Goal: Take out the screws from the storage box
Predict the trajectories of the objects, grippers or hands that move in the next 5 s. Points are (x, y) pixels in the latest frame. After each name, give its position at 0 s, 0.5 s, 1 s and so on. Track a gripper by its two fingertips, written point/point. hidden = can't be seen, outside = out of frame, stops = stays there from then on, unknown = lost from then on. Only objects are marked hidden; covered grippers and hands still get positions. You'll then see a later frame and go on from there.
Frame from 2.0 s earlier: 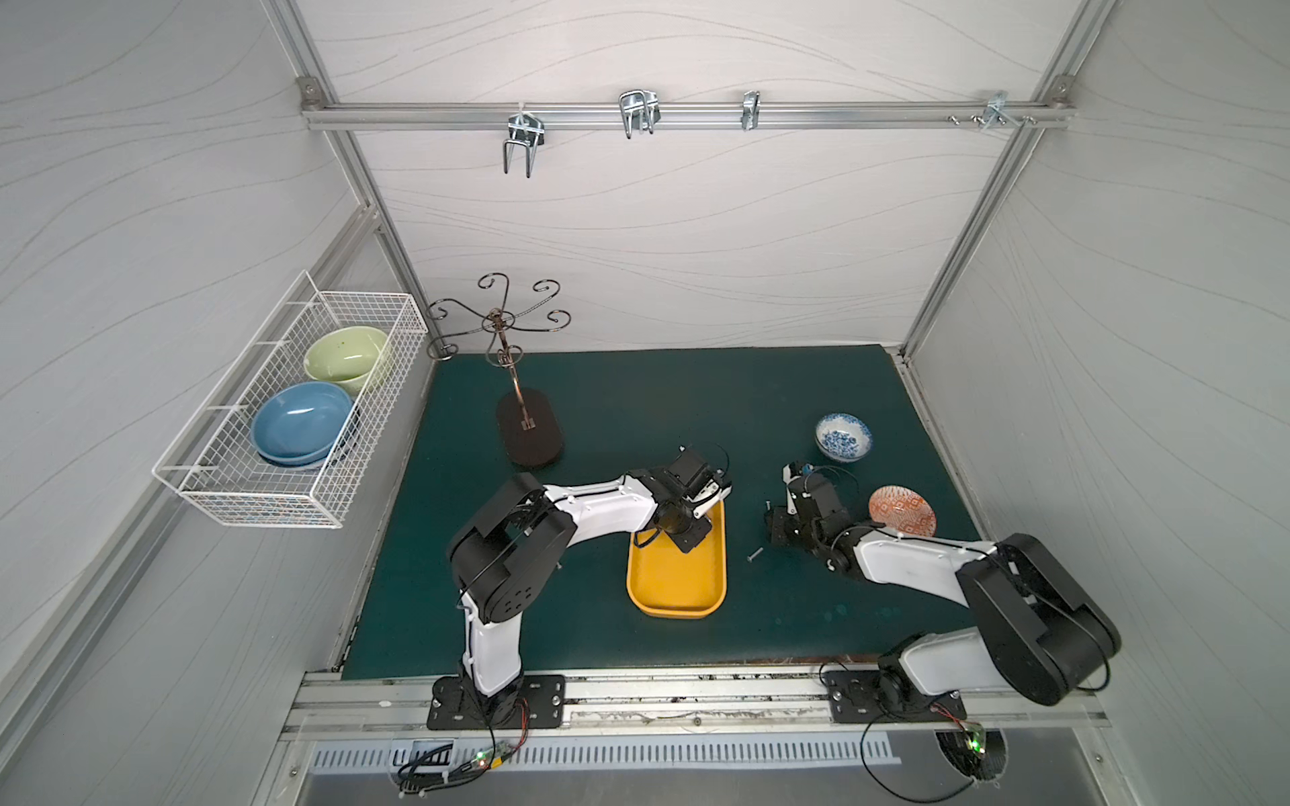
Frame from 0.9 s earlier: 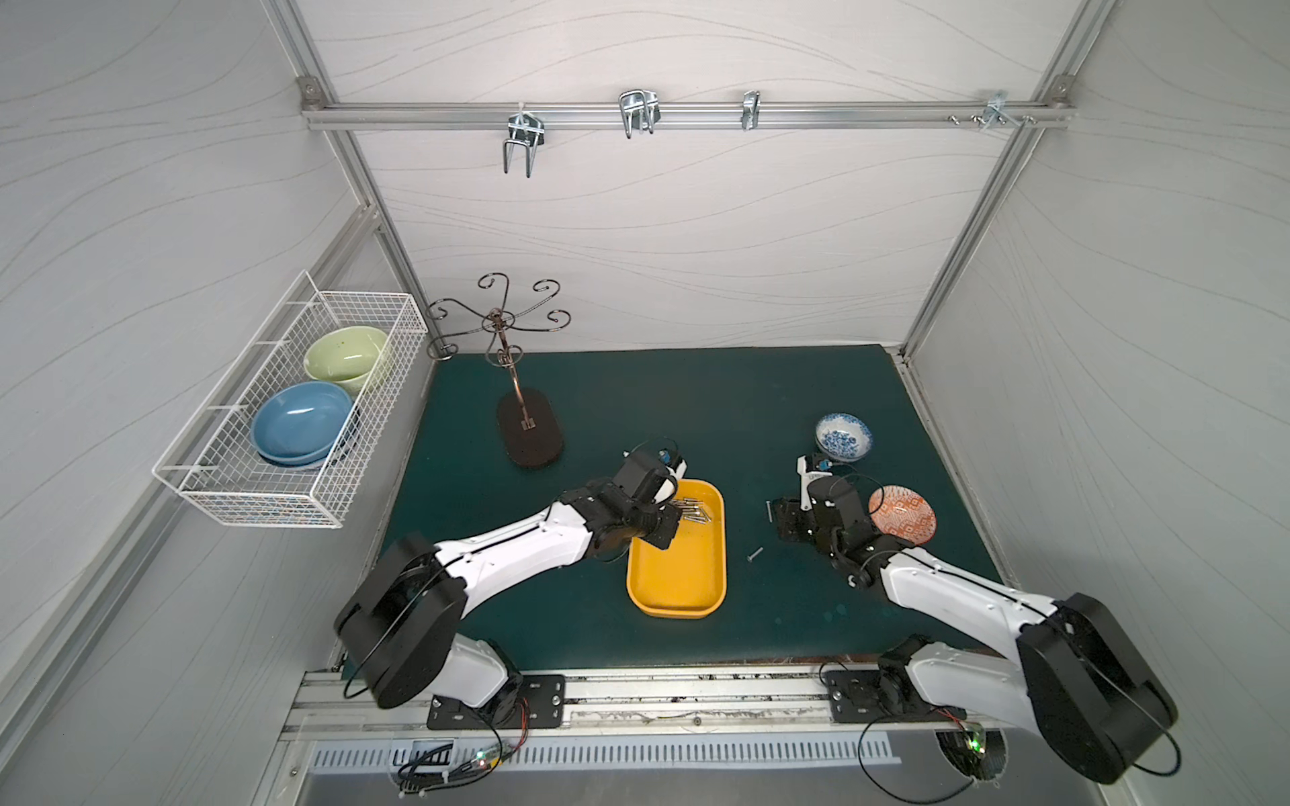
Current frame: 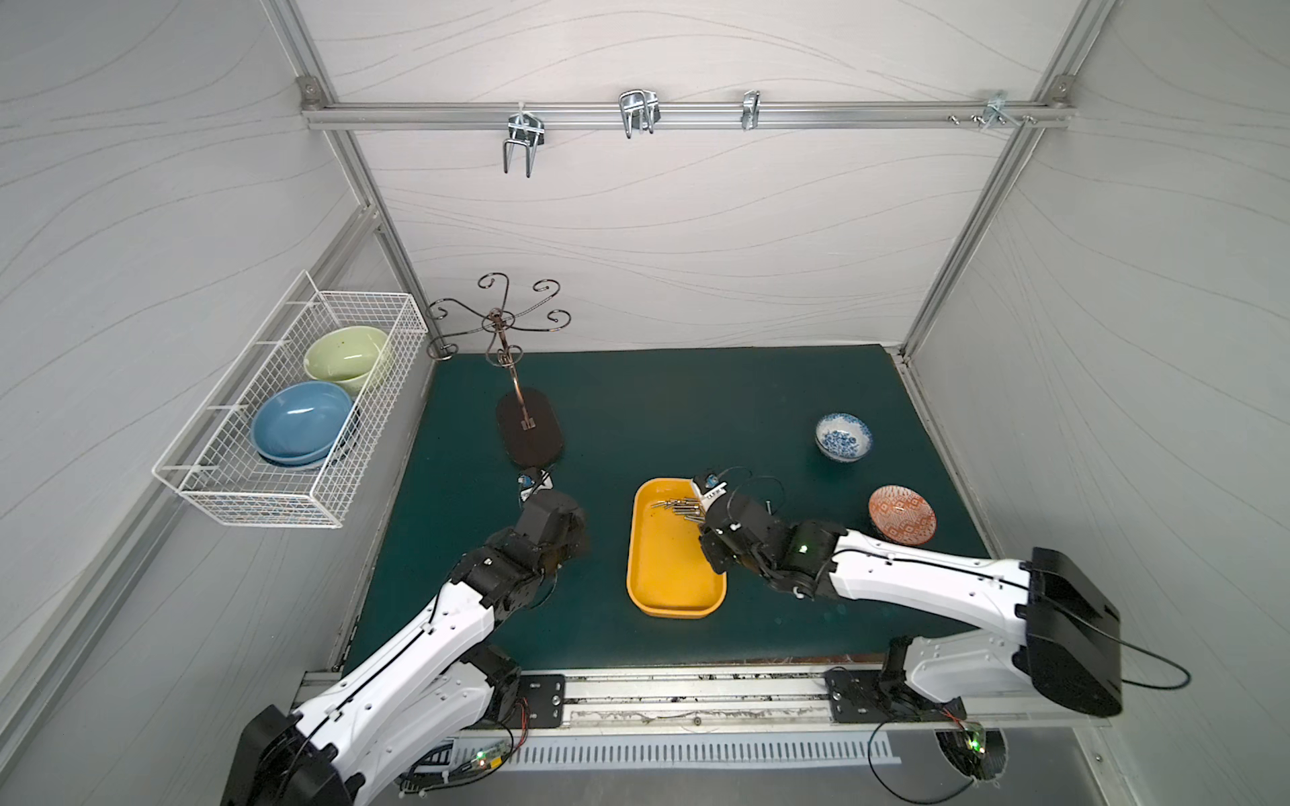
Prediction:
silver screw: hidden hidden hidden hidden hidden (583, 494) (568, 488) (552, 486) hidden hidden hidden
robot's left gripper: (571, 523)/(571, 522) (565, 541)/(566, 541) (562, 550)/(562, 550) (558, 552)/(567, 546) (557, 546)/(568, 538) (557, 547)/(567, 539) (555, 547)/(568, 537) (527, 562)/(562, 535) (522, 550)/(564, 521) (539, 538)/(580, 515) (602, 520)/(642, 519)
robot's right gripper: (701, 527)/(714, 519) (685, 538)/(697, 528) (688, 535)/(699, 528) (684, 530)/(695, 523) (685, 527)/(696, 519) (684, 524)/(694, 517) (685, 526)/(686, 525) (689, 527)/(690, 527) (709, 506)/(709, 506) (764, 510)/(765, 510) (775, 517)/(776, 517)

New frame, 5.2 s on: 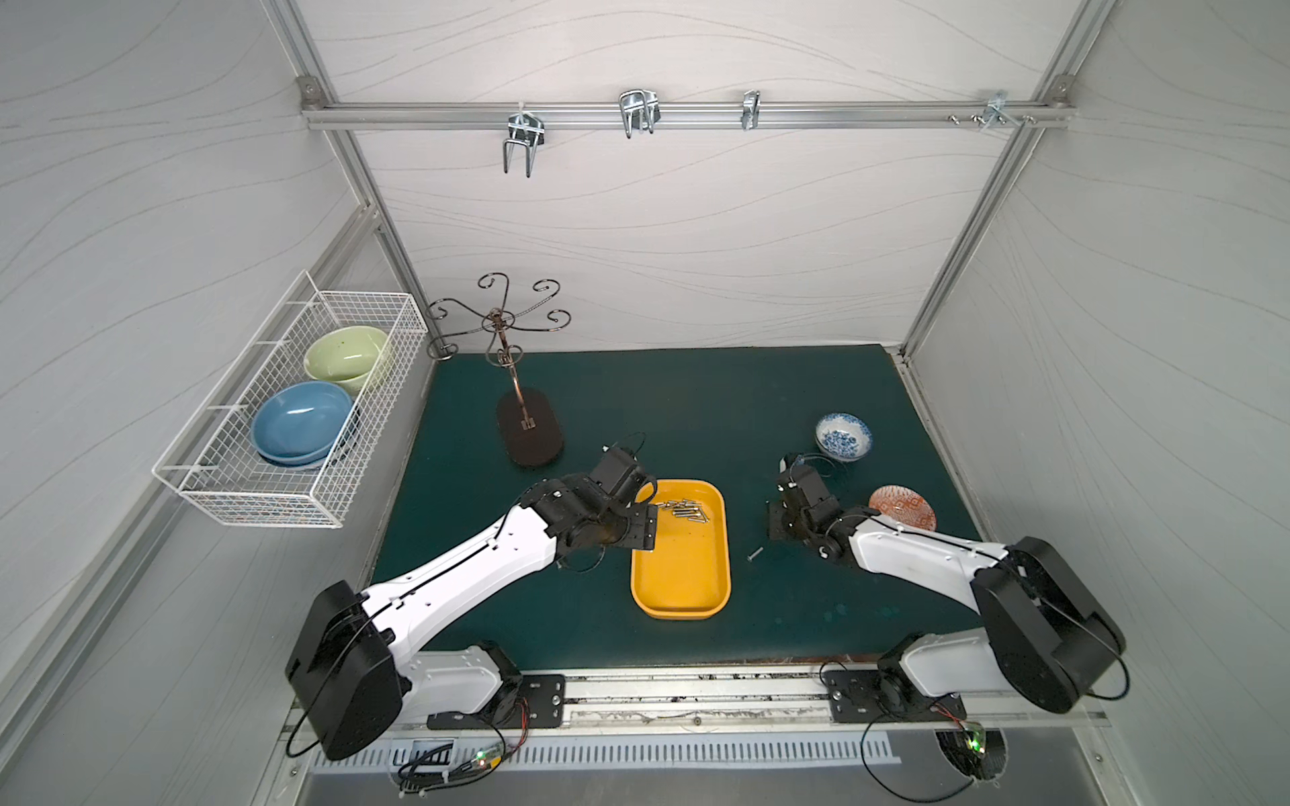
robot's left gripper: (617, 525)/(656, 529) (651, 521)/(684, 529) (671, 524)/(698, 532) (684, 523)/(707, 531) (689, 521)/(711, 528) (683, 515)/(705, 522) (691, 519)/(711, 526) (699, 524)/(702, 525) (700, 525)/(701, 525) (697, 527)/(698, 527) (695, 523)/(709, 528)

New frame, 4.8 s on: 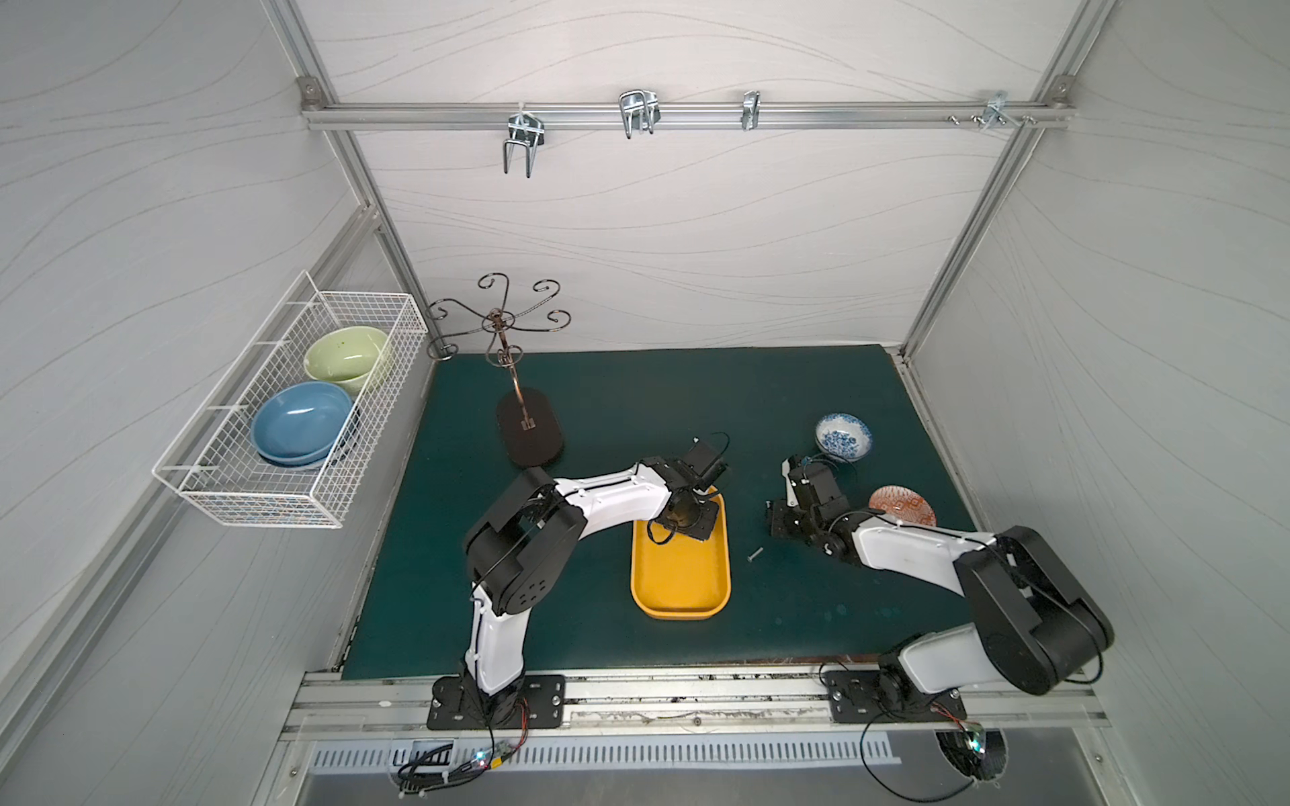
robot's left gripper: (692, 524)/(707, 529) (704, 521)/(706, 522) (699, 529)/(700, 529) (669, 516)/(669, 516) (578, 520)/(578, 520) (565, 545)/(565, 545) (550, 556)/(570, 541) stops
robot's right gripper: (767, 514)/(777, 515) (766, 514)/(776, 515) (766, 508)/(777, 509) (745, 501)/(756, 499) (713, 506)/(728, 503) (686, 523)/(703, 520) (688, 520)/(694, 521) (672, 519)/(686, 522) (678, 514)/(696, 517) (681, 515)/(696, 516) (688, 525)/(699, 525)

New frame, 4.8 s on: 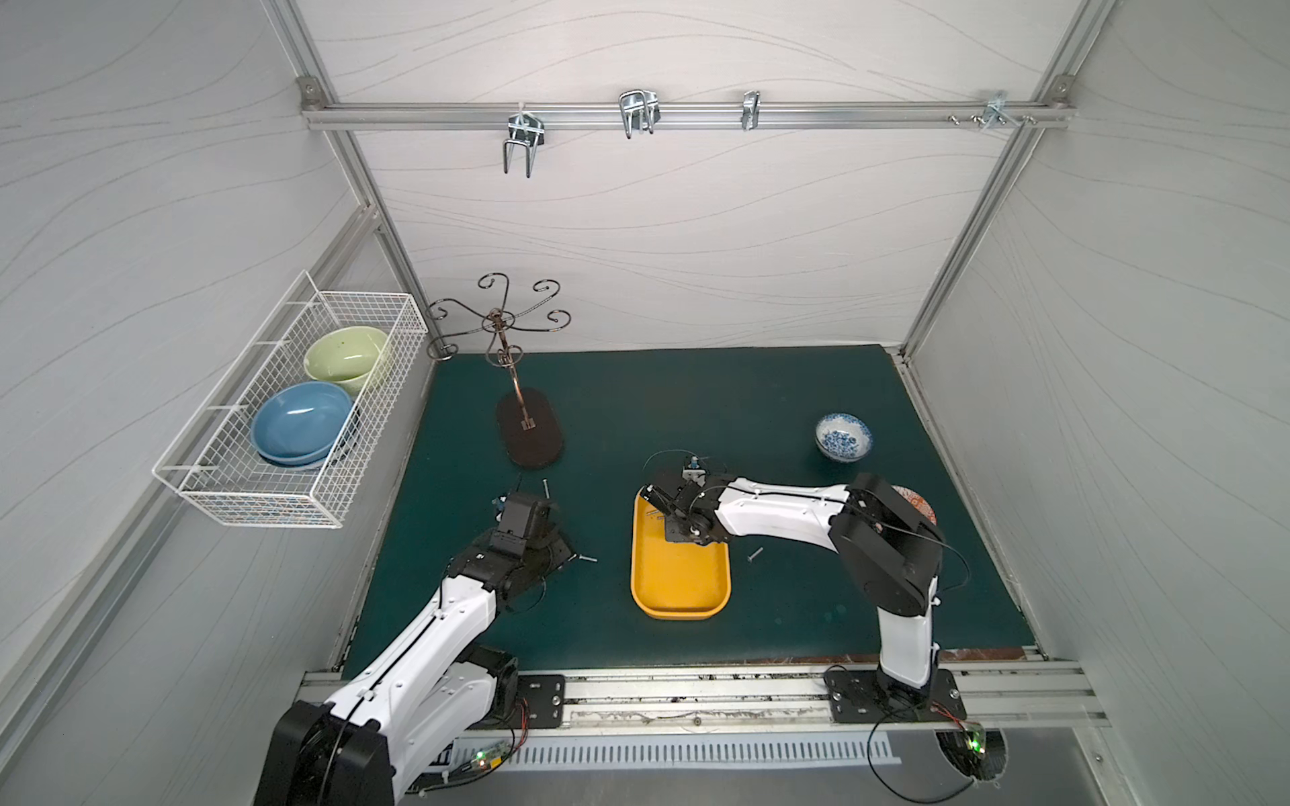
robot's left gripper: (547, 556)/(568, 540) (547, 556)/(568, 540) (548, 557)/(569, 541) (547, 549)/(572, 530) (575, 528)/(602, 519) (611, 526)/(649, 528) (639, 510)/(676, 520) (657, 516)/(683, 528) stops
robot's right gripper: (685, 524)/(695, 524) (688, 521)/(710, 521) (698, 517)/(706, 517) (699, 513)/(701, 513) (734, 492)/(736, 492) (795, 513)/(798, 513) (799, 519)/(801, 519) (782, 519)/(784, 519) stops

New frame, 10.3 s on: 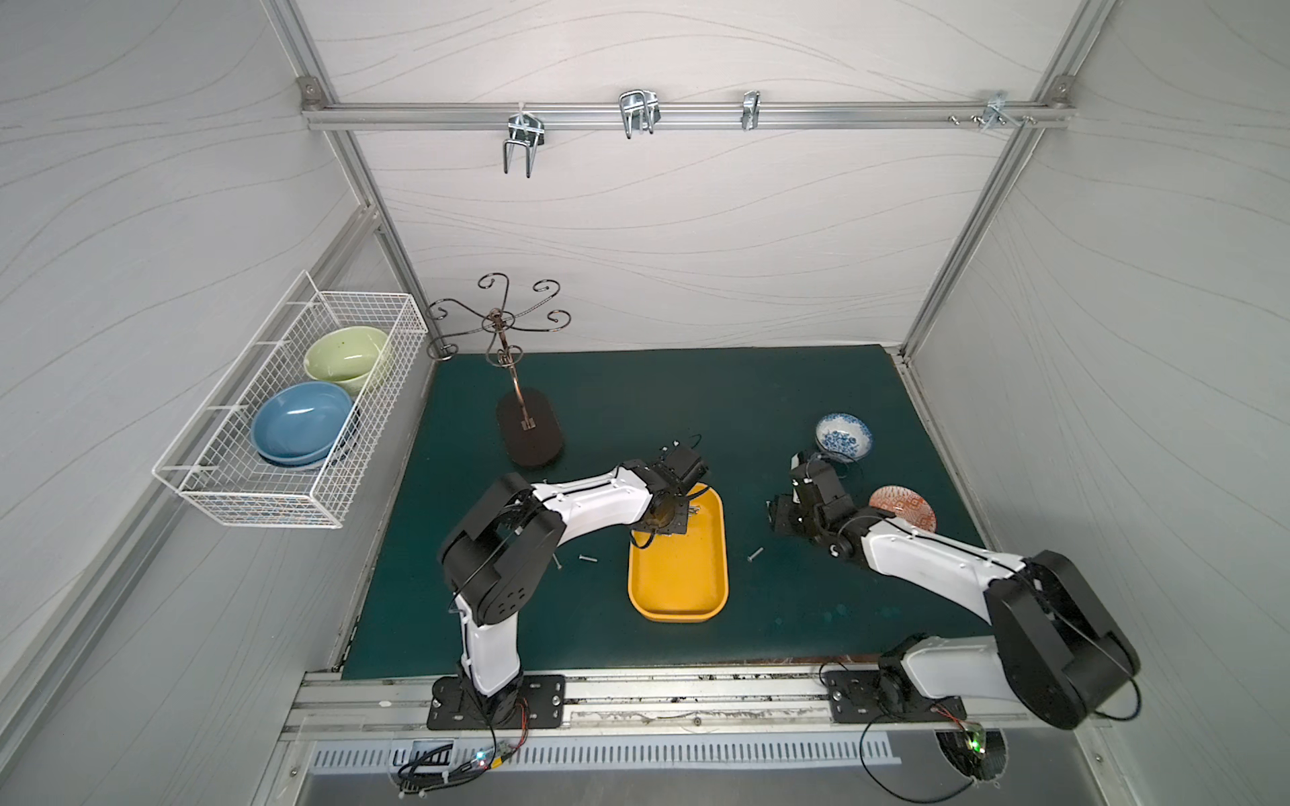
robot's left gripper: (663, 520)/(665, 520) (642, 514)/(644, 514) (585, 532)/(587, 532) (570, 532)/(571, 531) (562, 538)/(562, 538) (556, 540)/(563, 537) (537, 538)/(561, 523) (526, 540)/(558, 518) (526, 549)/(564, 519) (543, 571)/(576, 532) (553, 570)/(585, 530)
robot's right gripper: (771, 508)/(790, 510) (737, 502)/(758, 499) (698, 519)/(718, 511) (661, 534)/(679, 525) (648, 533)/(664, 525) (650, 530)/(664, 523) (650, 523)/(659, 519) (653, 520)/(654, 519) (661, 520)/(662, 520) (668, 516)/(669, 516) (678, 516)/(679, 515)

